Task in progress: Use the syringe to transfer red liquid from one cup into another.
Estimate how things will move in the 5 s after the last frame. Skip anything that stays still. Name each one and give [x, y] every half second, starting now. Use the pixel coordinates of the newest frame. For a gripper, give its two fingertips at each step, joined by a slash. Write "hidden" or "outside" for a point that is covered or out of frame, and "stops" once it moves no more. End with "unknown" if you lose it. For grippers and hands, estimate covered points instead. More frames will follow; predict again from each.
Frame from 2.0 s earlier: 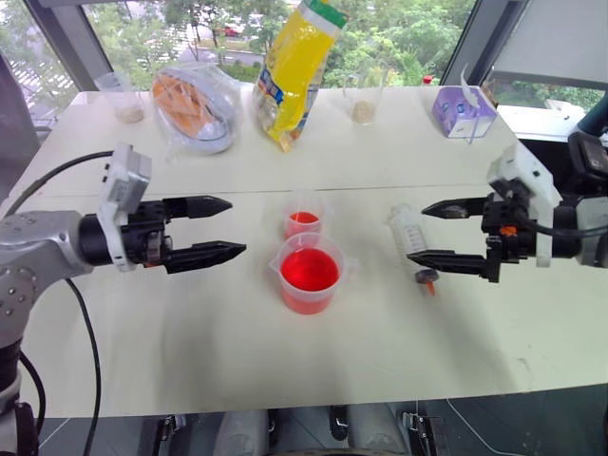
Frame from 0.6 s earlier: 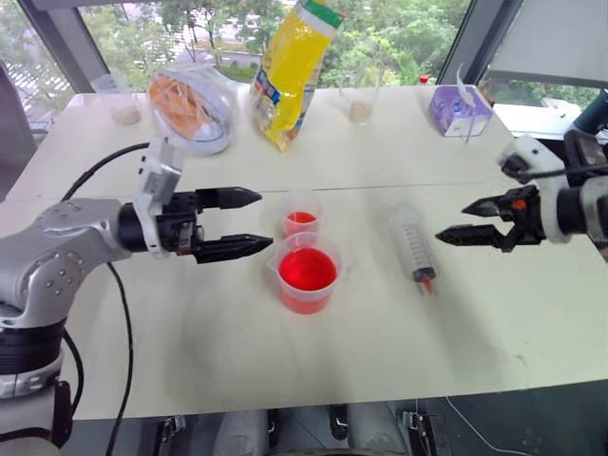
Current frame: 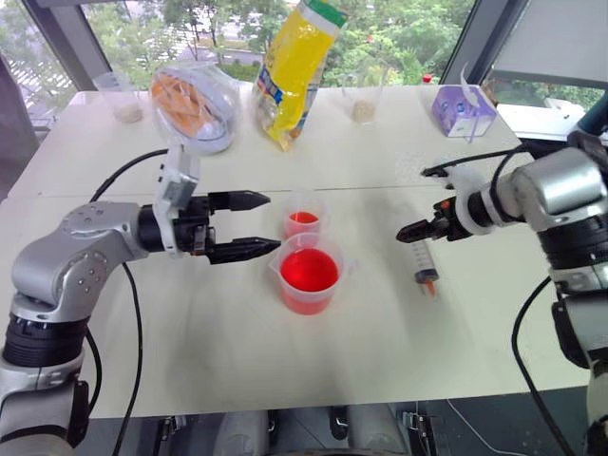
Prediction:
clear syringe with orange tip: [414, 245] [424, 244] [400, 219] [367, 195] [337, 215] [308, 235] [310, 236] [315, 223] [315, 219] [313, 219] [308, 216]
left gripper: [271, 199]/[281, 243] [274, 203]/[285, 248] [264, 191]/[277, 236] [270, 182]/[282, 226] [283, 179]/[293, 224] [295, 176]/[303, 222] [301, 198]/[303, 207] [310, 179]/[312, 185] [310, 172]/[311, 178] [306, 168]/[309, 179] [290, 156]/[296, 186]
right gripper: [407, 233]/[396, 237] [407, 235]/[398, 239] [385, 208]/[375, 213] [356, 183]/[344, 193] [332, 199]/[316, 216] [308, 215]/[288, 239] [310, 216]/[289, 241] [316, 206]/[295, 230] [316, 207]/[295, 230] [315, 209]/[294, 233] [310, 206]/[288, 231]

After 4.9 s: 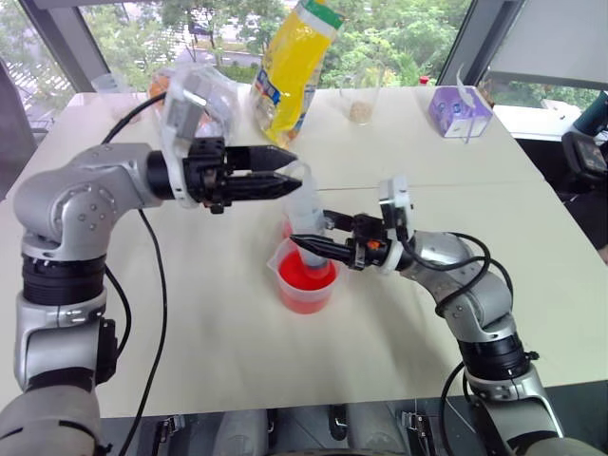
clear syringe with orange tip: [308, 221] [308, 194] [312, 102] [304, 140] [301, 149] [299, 155] [298, 164] [299, 162] [326, 166] [373, 172] [413, 206]
left gripper: [297, 157]/[303, 183] [258, 155]/[270, 195] [234, 134]/[251, 171] [277, 75]/[303, 111] [297, 76]/[307, 87] [296, 89]/[301, 95] [293, 107]/[298, 112] [289, 111]/[303, 127] [277, 128]/[298, 158] [265, 157]/[284, 192] [261, 177]/[277, 216]
right gripper: [310, 211]/[289, 237] [311, 185]/[287, 209] [315, 98]/[290, 113] [307, 131]/[283, 148] [303, 138]/[281, 156] [302, 142]/[279, 160] [300, 146]/[278, 164] [302, 143]/[279, 161] [325, 151]/[306, 164] [365, 159]/[352, 166] [401, 194]/[392, 198]

